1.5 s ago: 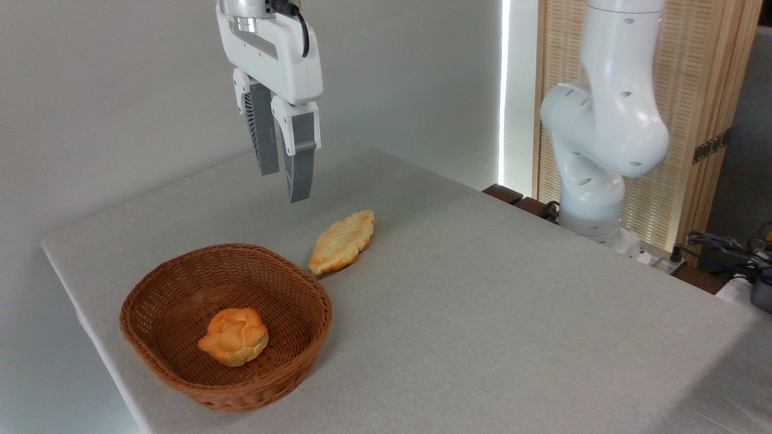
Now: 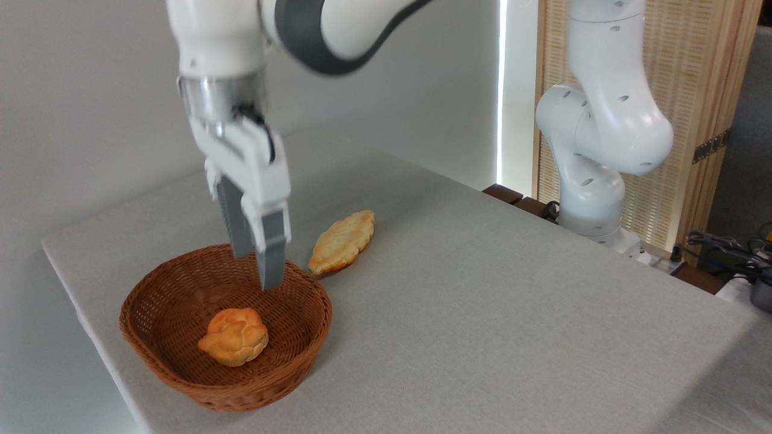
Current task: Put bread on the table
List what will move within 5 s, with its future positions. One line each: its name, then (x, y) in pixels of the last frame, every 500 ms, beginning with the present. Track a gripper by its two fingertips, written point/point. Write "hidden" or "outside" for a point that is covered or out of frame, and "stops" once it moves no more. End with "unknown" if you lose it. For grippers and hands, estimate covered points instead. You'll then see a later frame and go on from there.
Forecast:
round orange bread roll: (234, 336) (234, 336) (233, 336) (233, 331) (242, 303) (251, 275) (286, 255) (351, 248) (368, 260) (378, 283) (378, 283)
robot gripper: (242, 254)/(271, 287) (229, 298)/(255, 331) (228, 323)/(248, 351) (230, 319)/(249, 347) (238, 288)/(257, 314) (247, 257)/(264, 281) (280, 236)/(297, 258) (343, 232)/(362, 252) (357, 245)/(378, 265) (340, 246)/(369, 272) (292, 211)/(320, 239)

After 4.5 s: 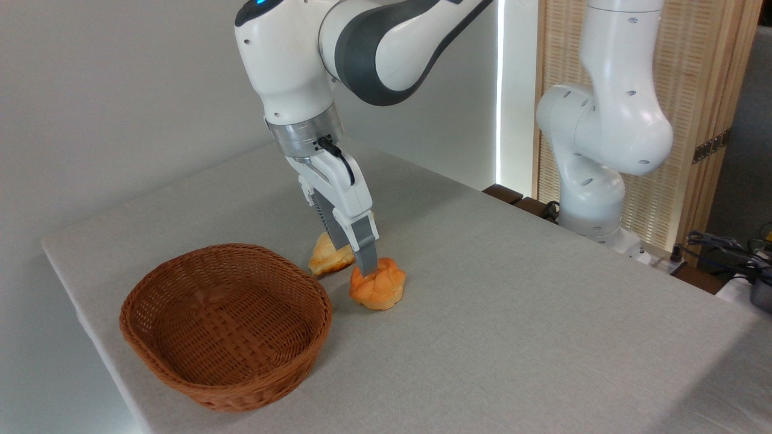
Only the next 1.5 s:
robot gripper: (340, 246)/(369, 272) (292, 211)/(320, 239) (271, 166)/(305, 191) (267, 164)/(303, 190)

